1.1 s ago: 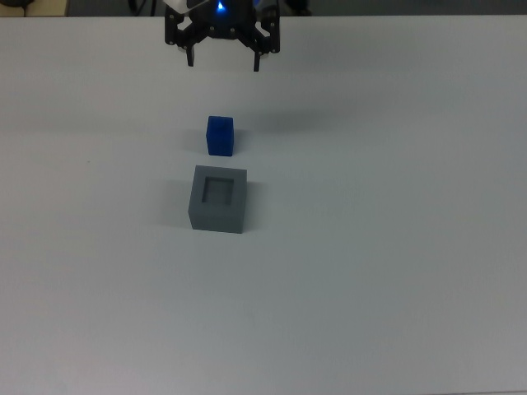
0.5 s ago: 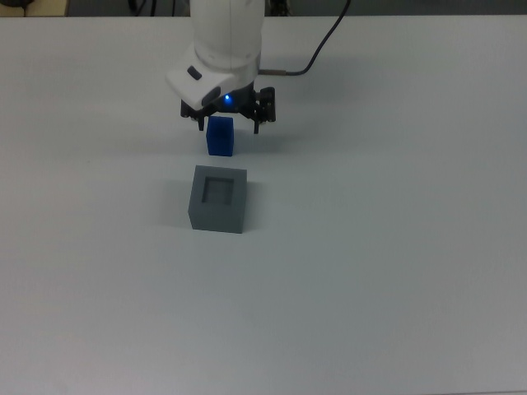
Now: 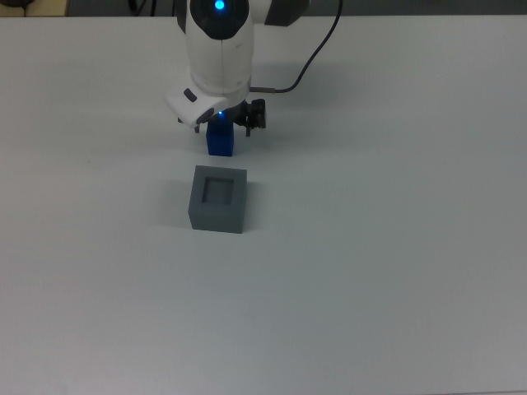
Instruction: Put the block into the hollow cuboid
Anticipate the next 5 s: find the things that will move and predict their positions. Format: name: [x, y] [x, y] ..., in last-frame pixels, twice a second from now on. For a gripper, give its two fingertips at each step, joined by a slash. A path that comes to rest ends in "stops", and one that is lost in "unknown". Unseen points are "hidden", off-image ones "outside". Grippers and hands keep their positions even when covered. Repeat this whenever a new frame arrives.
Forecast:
blue block: [220, 136] [220, 136] [220, 129] [215, 139] [214, 170] [216, 179] stops
gray hollow cuboid: [218, 199] [218, 199] [218, 199] [218, 199] [218, 199] [218, 199] [218, 199] [217, 195] [218, 188] stops
gripper: [202, 130]/[248, 133] [207, 129]/[238, 131] [210, 121]/[235, 122] [201, 129]/[230, 129] [201, 160]/[230, 161] [202, 166]/[230, 168] [203, 165]/[231, 169] [204, 158]/[232, 163] [198, 152]/[242, 160] [185, 93]/[242, 102] [178, 35]/[240, 40]

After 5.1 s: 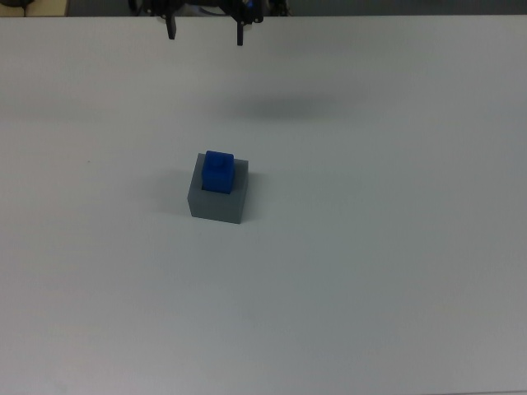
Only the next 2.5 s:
gripper: [176, 36]/[237, 42] [170, 36]/[231, 42] stops

